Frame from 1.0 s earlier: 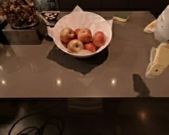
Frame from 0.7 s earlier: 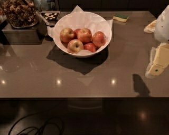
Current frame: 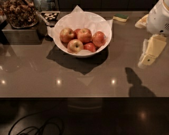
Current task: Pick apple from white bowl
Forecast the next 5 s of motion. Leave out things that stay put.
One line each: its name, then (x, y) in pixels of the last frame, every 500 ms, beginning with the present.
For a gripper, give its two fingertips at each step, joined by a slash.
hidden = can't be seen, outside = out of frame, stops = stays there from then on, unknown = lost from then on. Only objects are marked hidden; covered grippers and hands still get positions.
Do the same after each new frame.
robot gripper: (141, 66)/(136, 26) (129, 59)/(123, 24) (116, 52)/(109, 22) (111, 49)/(103, 20) (105, 47)/(97, 18) (100, 45)/(93, 17) (98, 45)/(92, 18) (98, 44)/(91, 19) (97, 44)/(91, 19) (95, 45)/(90, 20) (95, 47)/(90, 22)

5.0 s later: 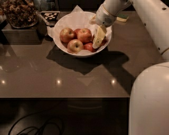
red apple with sticker: (99, 39) (99, 39) (99, 39) (99, 39) (99, 39) (99, 39) (99, 39) (99, 38) (99, 38) (99, 36) (98, 32)
robot gripper: (95, 47)/(90, 22) (96, 49)/(92, 24) (98, 50)/(95, 26) (97, 47)/(95, 27) (96, 44)/(95, 28) (98, 44)/(97, 29) (98, 47)/(98, 31) (98, 46)/(98, 32) (98, 46)/(99, 32) (98, 45)/(99, 30) (98, 41)/(97, 26)

